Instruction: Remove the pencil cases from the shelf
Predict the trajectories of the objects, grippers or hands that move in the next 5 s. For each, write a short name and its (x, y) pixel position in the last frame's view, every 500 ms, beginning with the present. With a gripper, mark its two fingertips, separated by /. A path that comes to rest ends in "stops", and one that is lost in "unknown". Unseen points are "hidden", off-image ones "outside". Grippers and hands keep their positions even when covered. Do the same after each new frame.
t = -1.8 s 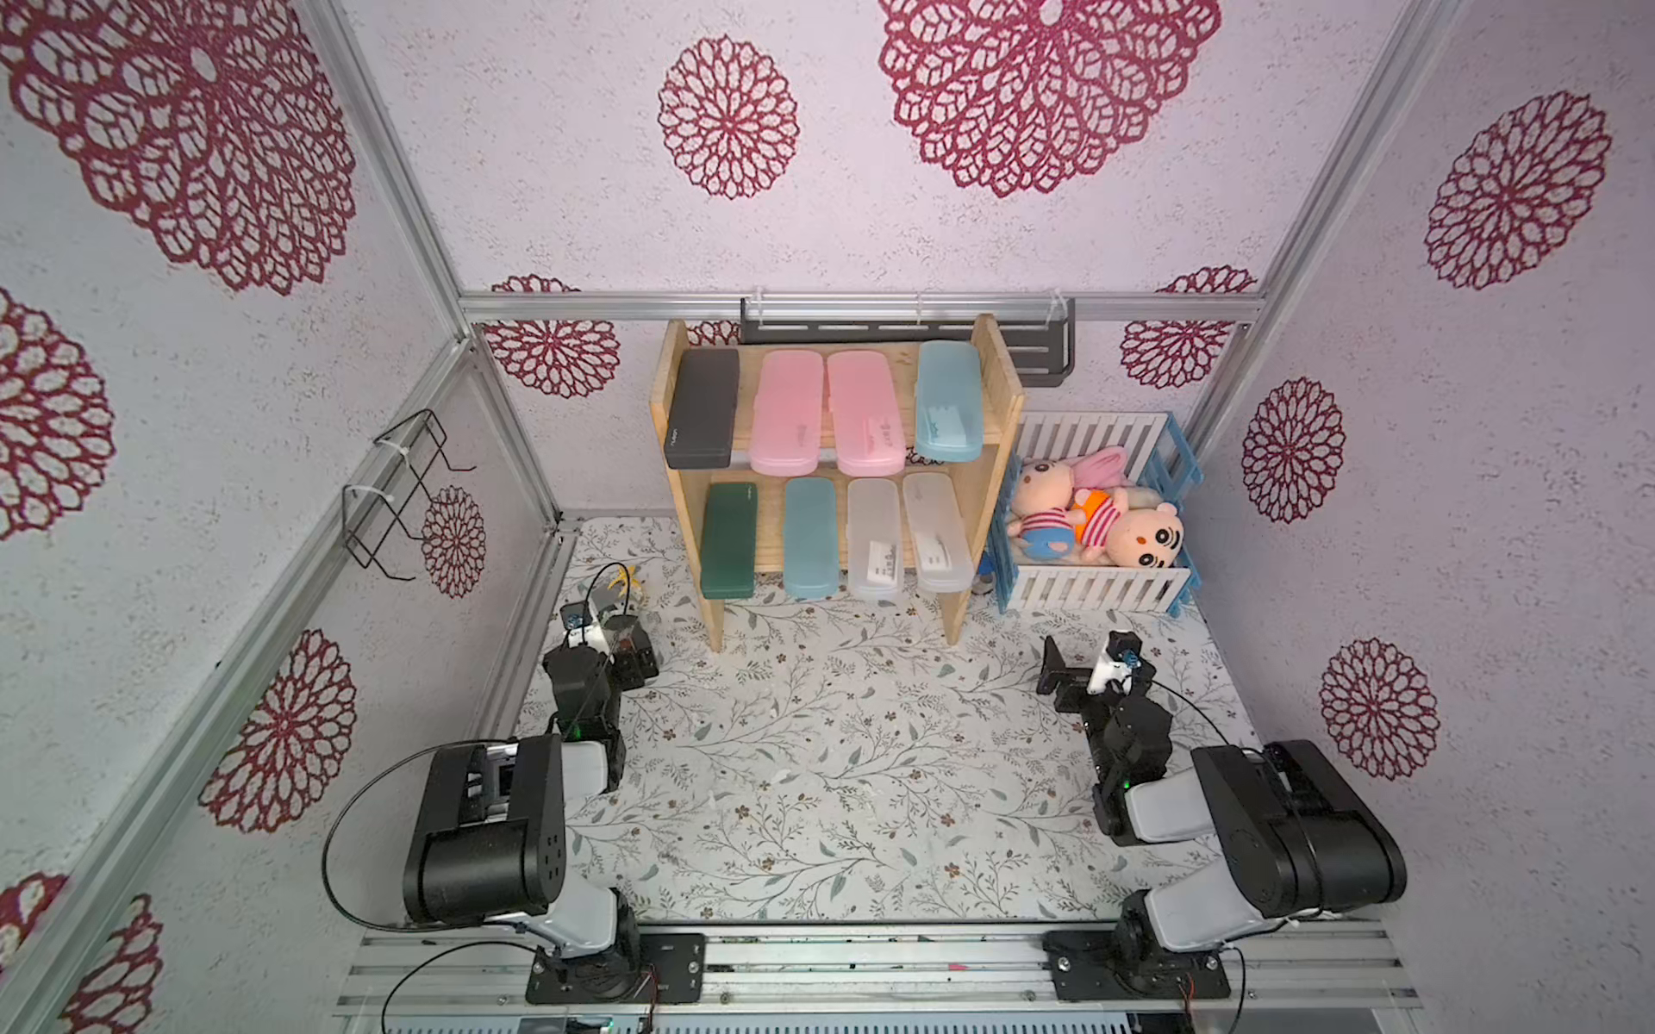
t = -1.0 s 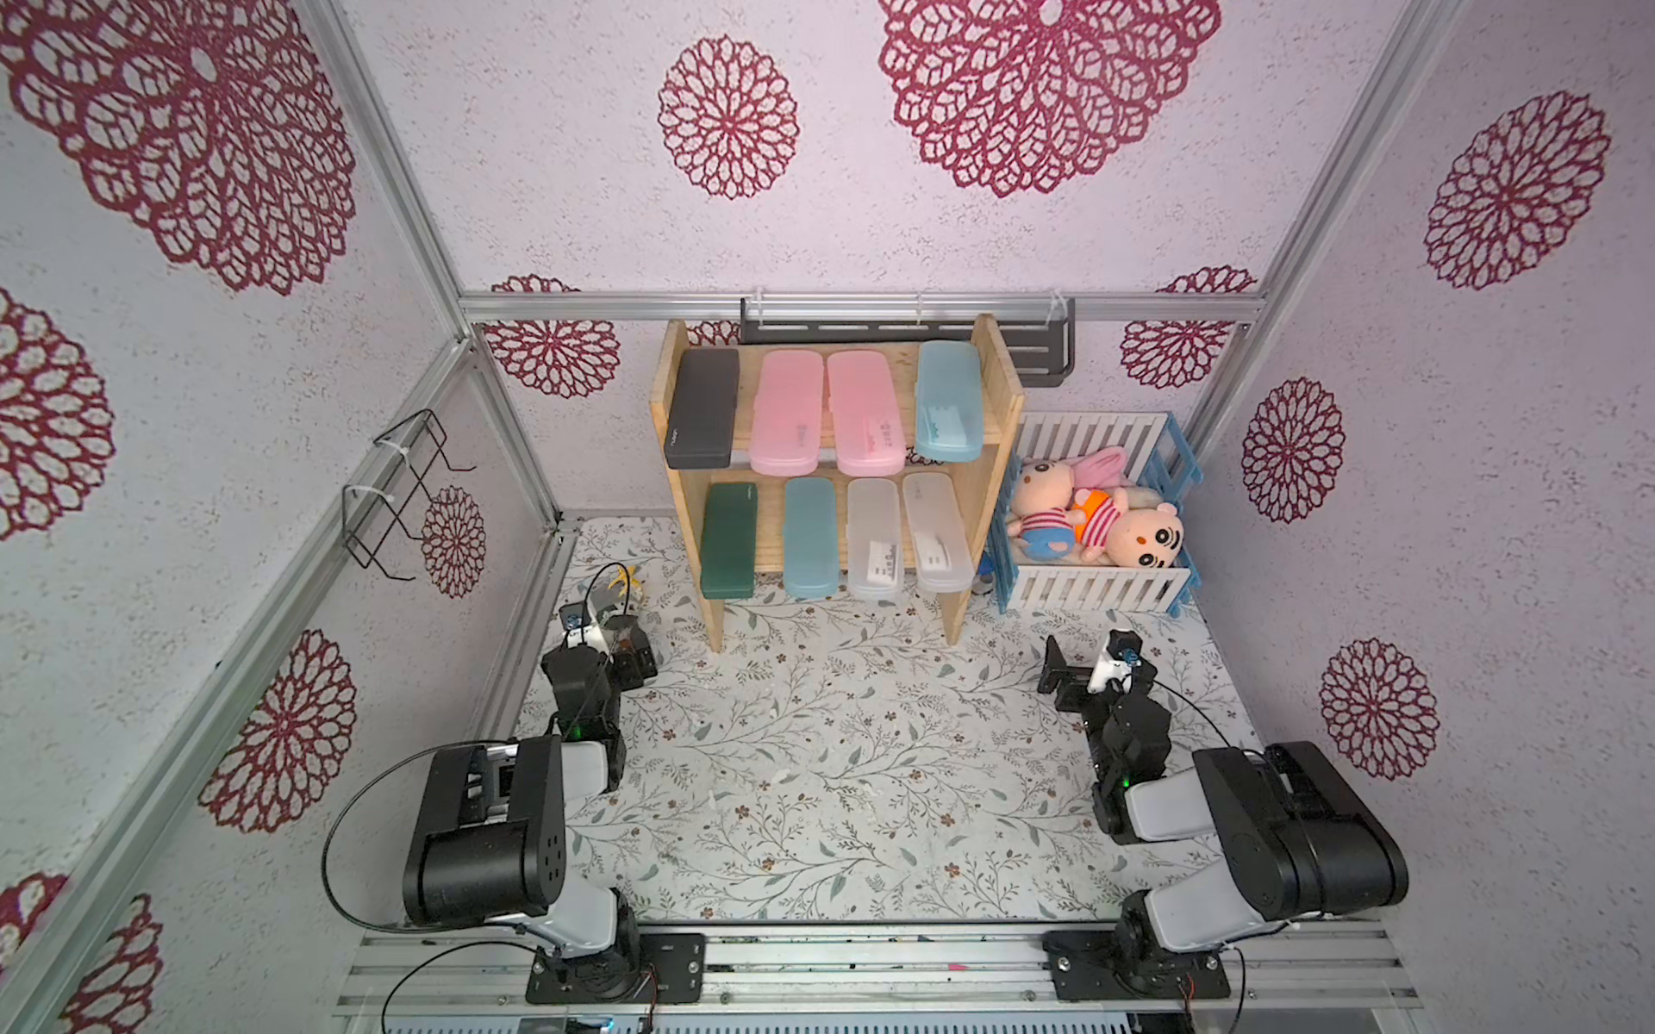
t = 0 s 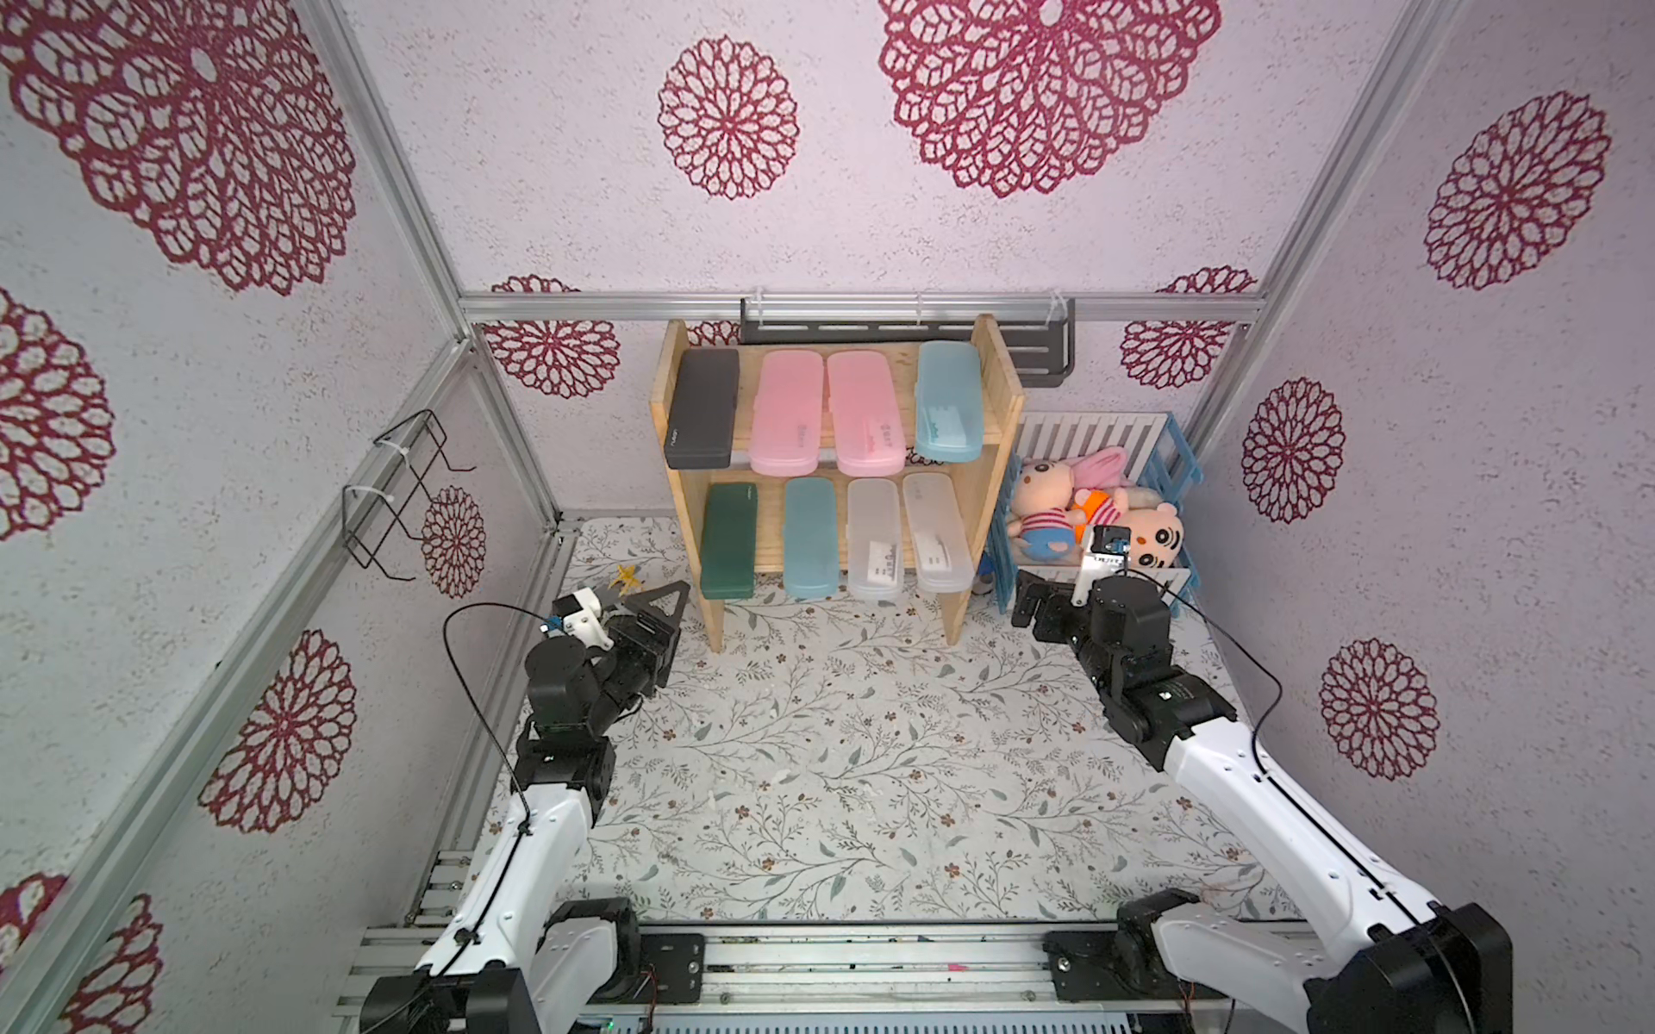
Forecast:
dark green pencil case: (729, 540) (729, 540) (729, 540) (729, 540) (732, 547) (745, 590) (753, 645) (749, 655) (744, 652) (744, 651) (763, 651)
robot's left gripper: (677, 627)/(685, 585) (707, 603)/(714, 559) (722, 601)/(727, 555) (722, 579)/(723, 555) (722, 577)/(722, 574) (748, 630)/(751, 628) (730, 711)/(735, 712) stops
robot's right gripper: (1019, 575)/(1090, 582) (1007, 577)/(1075, 583) (1003, 579)/(1071, 586) (1002, 581)/(1070, 586) (1002, 582)/(1071, 586) (1004, 569)/(1072, 571) (803, 697)/(852, 674) (747, 681)/(803, 671) (719, 675)/(775, 666) (719, 676)/(761, 667) (716, 671)/(760, 664)

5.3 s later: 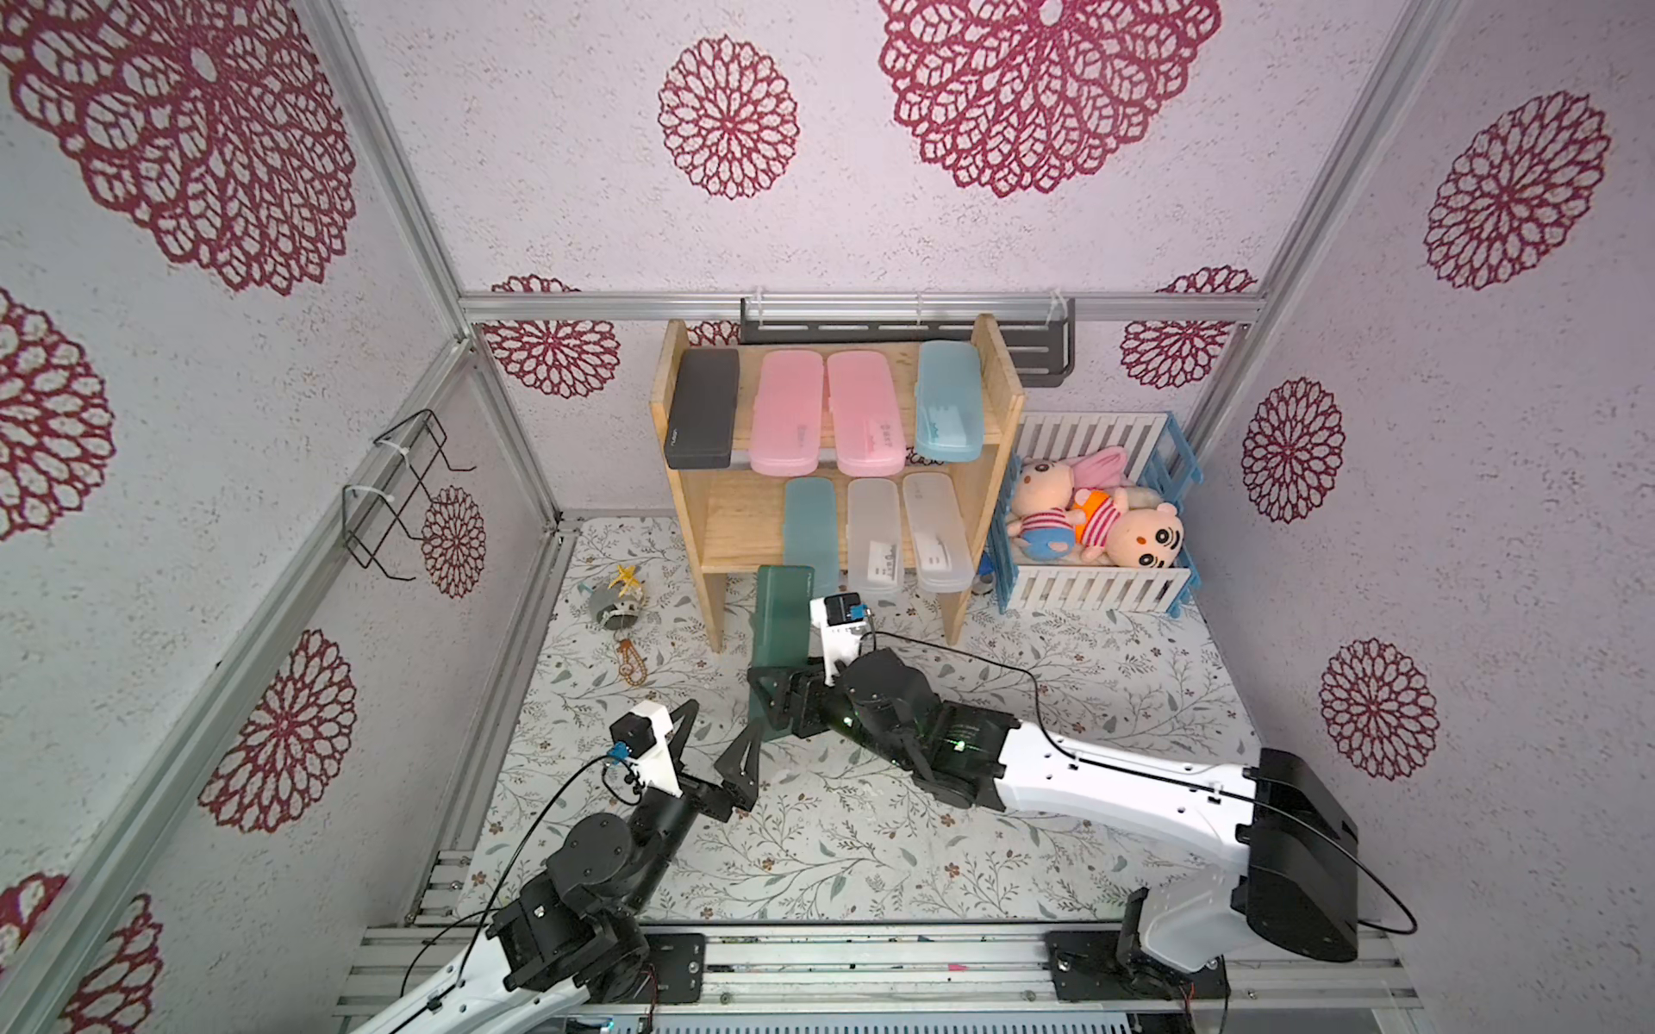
dark green pencil case: (781, 651) (1021, 638) (1062, 666) (1081, 693) stops
robot's left gripper: (698, 704)/(761, 722) (667, 706)/(729, 716) (671, 709)/(735, 716) (670, 711)/(735, 715) (678, 709)/(745, 712) (723, 681)/(769, 662) (773, 614)/(788, 585) (799, 604)/(802, 571) (803, 585)/(801, 563) (803, 577)/(802, 574) (773, 602)/(773, 602)
robot's right gripper: (751, 672)/(796, 663) (991, 657)/(1042, 658) (1026, 691)/(1075, 689) (1054, 711)/(1104, 708) (1045, 708)/(1109, 701) (1035, 608)/(1101, 611) (1009, 633)/(1072, 635) (1009, 633)/(1072, 634) (1011, 632)/(1074, 634) (1011, 632)/(1074, 635) (999, 616)/(1055, 617)

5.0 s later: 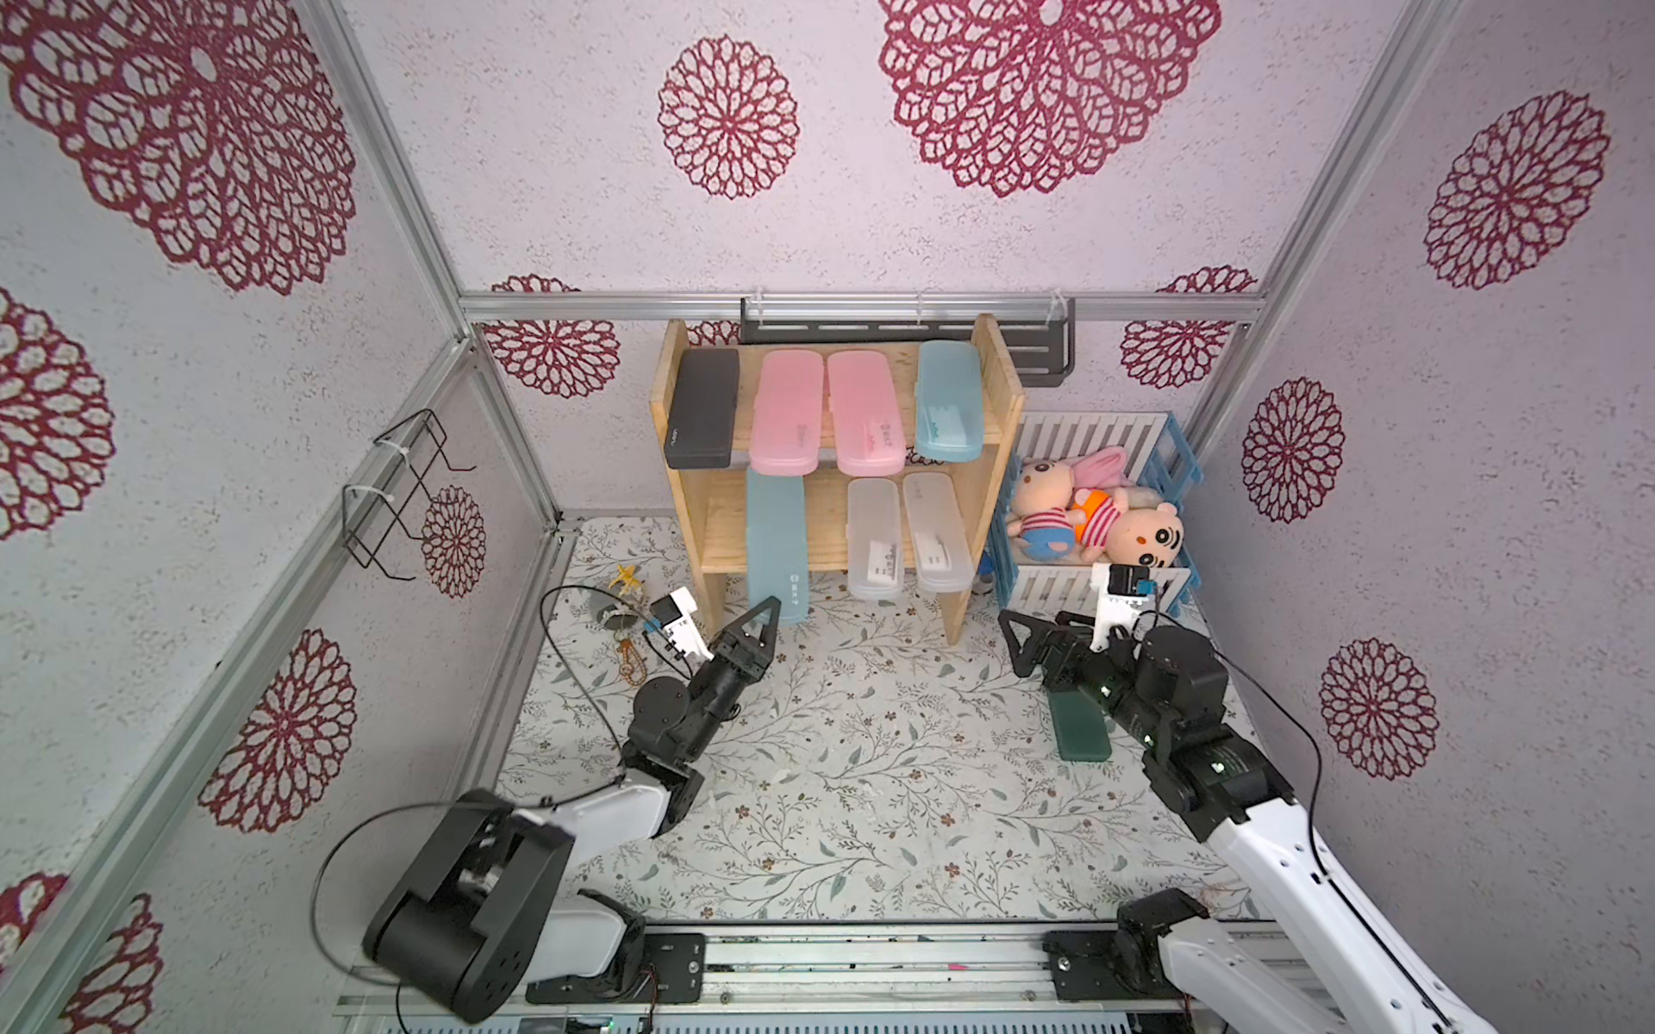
light blue pencil case: (778, 548) (727, 592) (711, 641) (709, 645) (705, 648) (712, 653) (786, 686) (959, 728) (1003, 710) (1013, 698) (1018, 699)
robot's left gripper: (773, 602)/(773, 602) (714, 668)/(715, 669) (698, 709)/(699, 709) (694, 713)/(695, 713) (692, 717)/(693, 717) (689, 719)/(691, 720) (637, 714)/(704, 717) stops
robot's right gripper: (999, 616)/(1055, 617) (911, 626)/(944, 616) (771, 653)/(808, 636) (704, 654)/(750, 649) (683, 652)/(731, 649) (672, 654)/(714, 654) (759, 713)/(805, 696) (943, 749)/(993, 740) (982, 720)/(1032, 716) (987, 710)/(1036, 705) (995, 706)/(1045, 701)

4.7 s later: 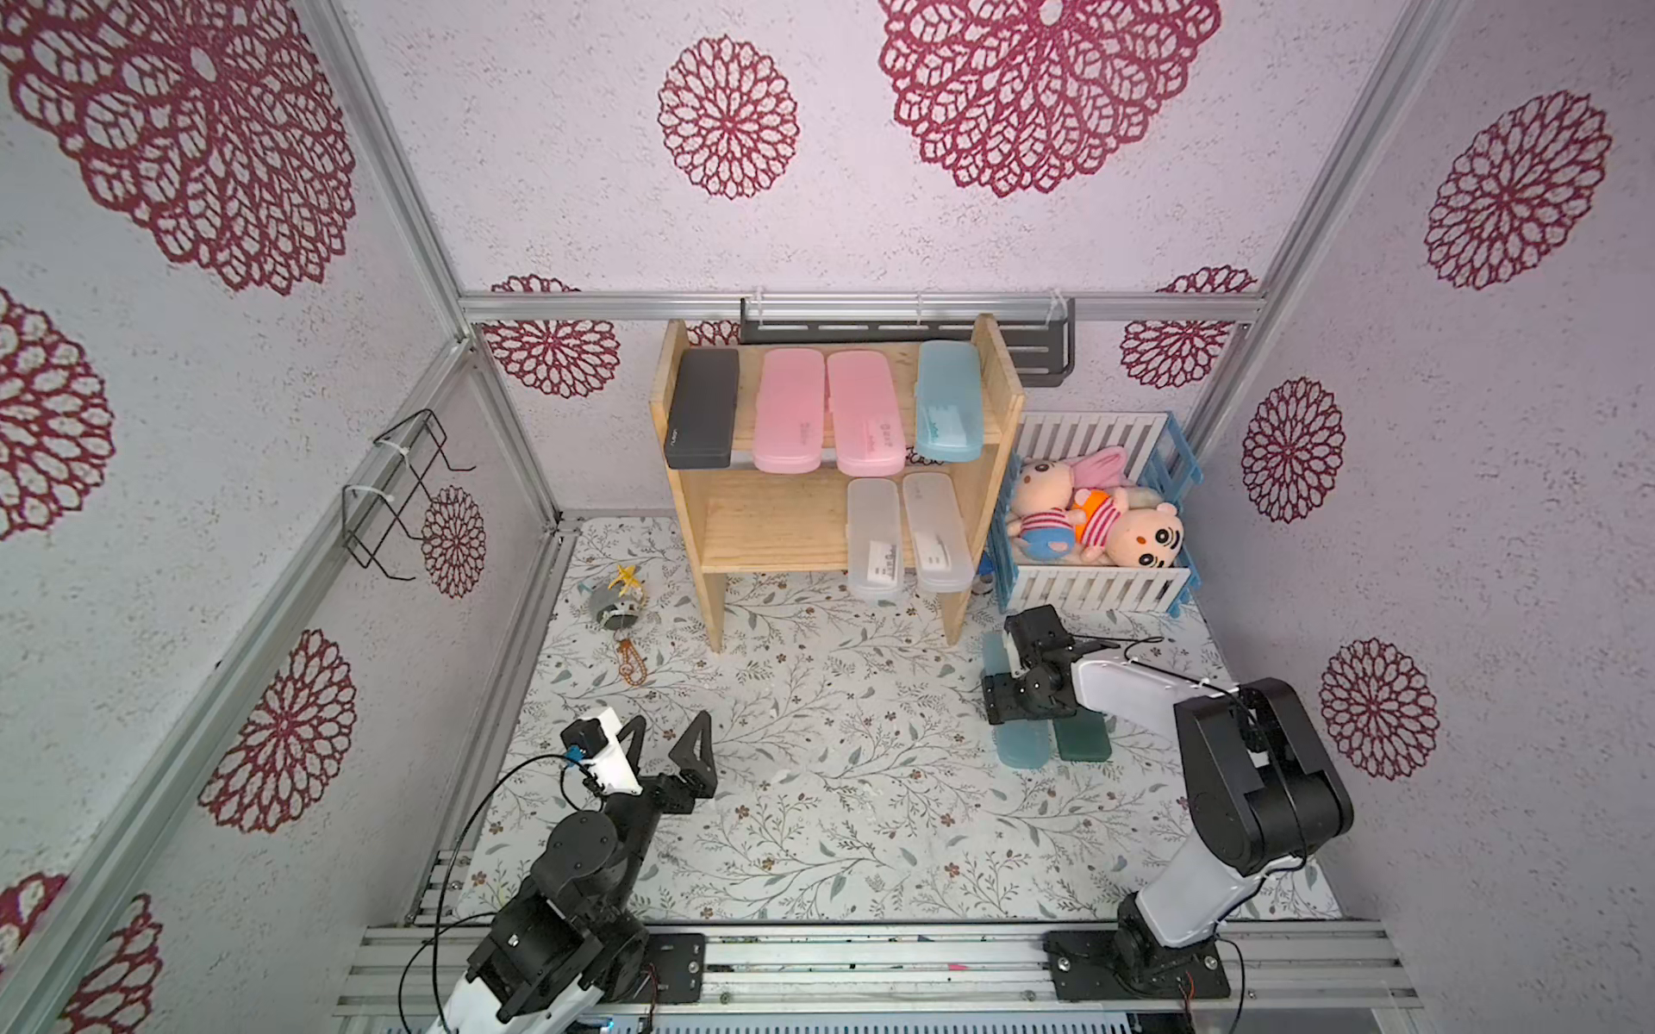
translucent white pencil case: (874, 538) (874, 538) (874, 538) (874, 538) (874, 538) (874, 538) (872, 541) (836, 560) (748, 596) (716, 625) (699, 643)
robot's left gripper: (644, 720)/(708, 716) (644, 718)/(709, 712) (696, 698)/(752, 688) (822, 624)/(852, 603) (858, 599)/(870, 576) (860, 578)/(864, 563) (862, 577)/(862, 575) (821, 622)/(822, 622) (726, 670)/(727, 671) (694, 710)/(695, 710) (686, 711)/(688, 712)
robot's right gripper: (990, 708)/(1040, 704) (991, 706)/(1049, 700) (975, 655)/(1035, 651) (978, 638)/(1033, 639) (981, 639)/(1036, 640) (994, 636)/(1053, 638) (998, 635)/(1059, 636) (997, 630)/(1049, 630) (855, 674)/(894, 663) (721, 640)/(769, 633) (677, 649)/(733, 644)

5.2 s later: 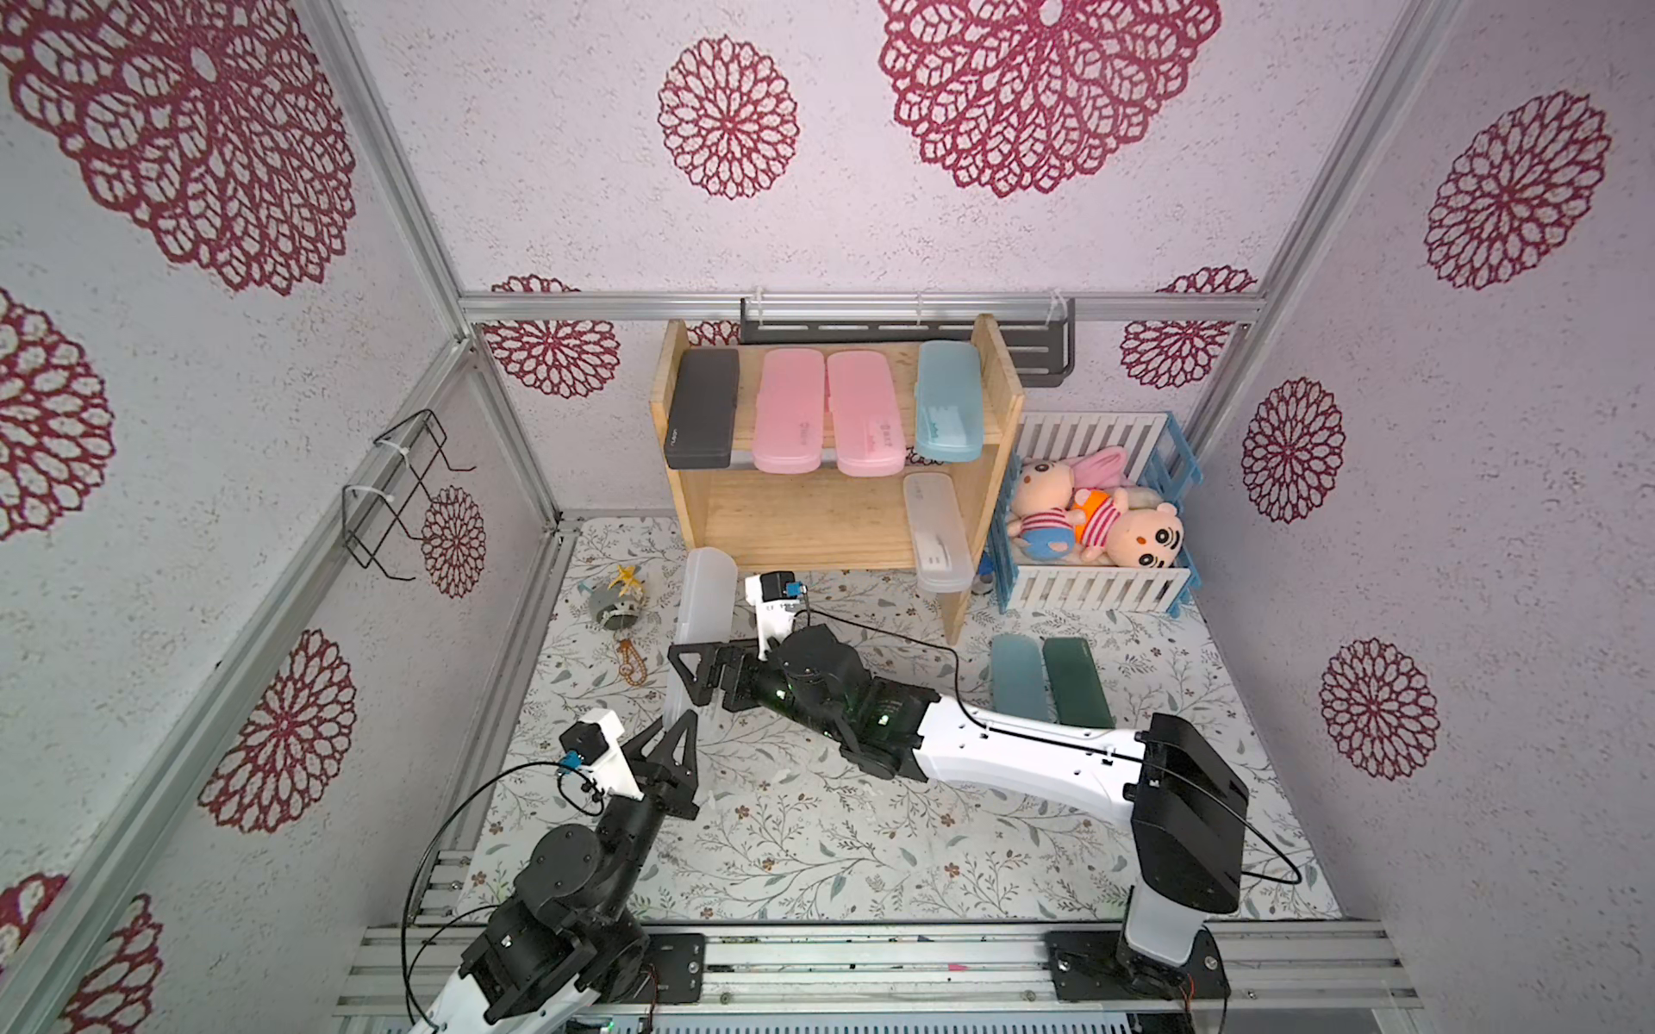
translucent white pencil case: (698, 646) (693, 646) (794, 698) (934, 695) (952, 693) (965, 699) stops
robot's left gripper: (686, 714)/(688, 714) (676, 713)/(698, 715) (666, 711)/(708, 712) (665, 711)/(722, 711) (662, 710)/(719, 709) (667, 708)/(726, 705) (684, 699)/(745, 693) (751, 662)/(801, 651) (881, 601)/(908, 580) (908, 595)/(933, 566) (924, 583)/(946, 554)
robot's right gripper: (670, 652)/(727, 646) (665, 659)/(712, 654) (769, 712)/(817, 699) (904, 708)/(953, 704) (926, 702)/(974, 699) (940, 708)/(989, 707) (941, 708)/(999, 708) (959, 645)/(1020, 646) (1008, 628)/(1063, 638) stops

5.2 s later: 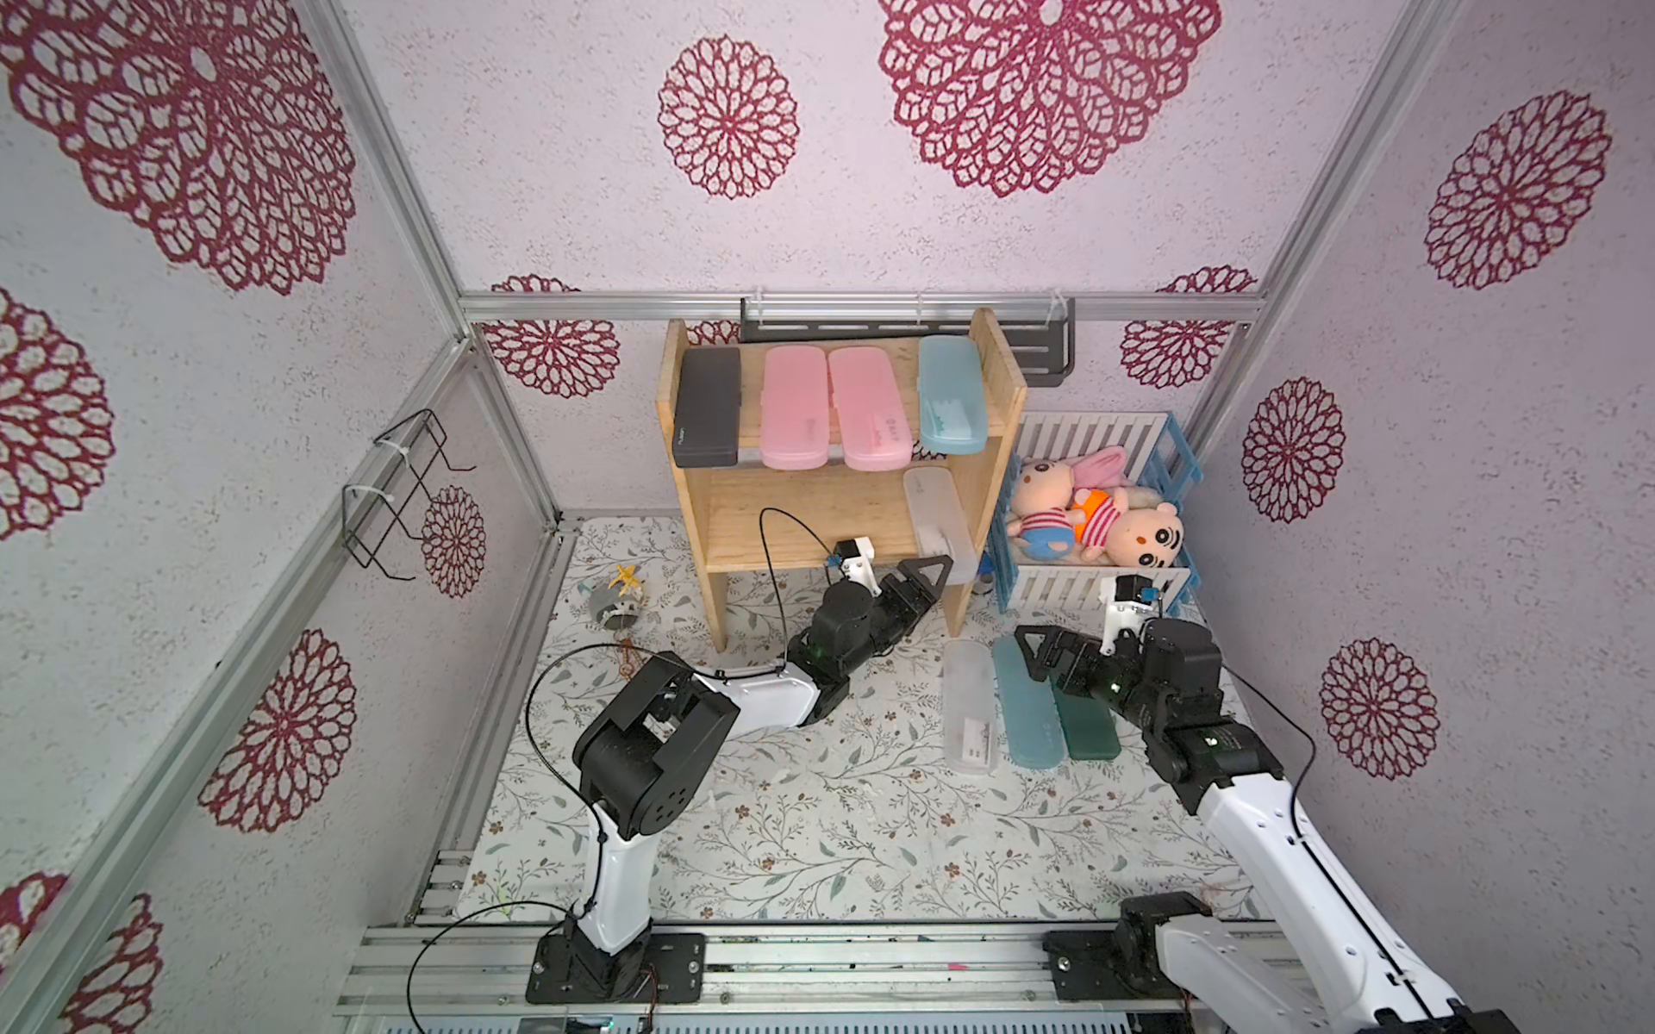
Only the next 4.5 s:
translucent white pencil case: (939, 527) (939, 525) (926, 533) (880, 572) (836, 618) (812, 636) (795, 640) (794, 644) (843, 679) (894, 699)
robot's left gripper: (928, 580)/(946, 555) (935, 572)/(943, 560) (933, 573)/(934, 573) (873, 623)/(874, 622) (836, 686)/(837, 686) (809, 702)/(811, 702) (796, 710)/(796, 711) (794, 710)/(795, 710) (749, 709)/(804, 706) (732, 715)/(787, 706)
robot's right gripper: (1018, 631)/(1070, 644) (1022, 630)/(1075, 643) (1025, 629)/(1078, 641) (1012, 623)/(1063, 630) (881, 662)/(926, 660) (810, 652)/(856, 647) (773, 651)/(822, 643) (771, 653)/(814, 646) (819, 683)/(866, 676) (875, 709)/(922, 710)

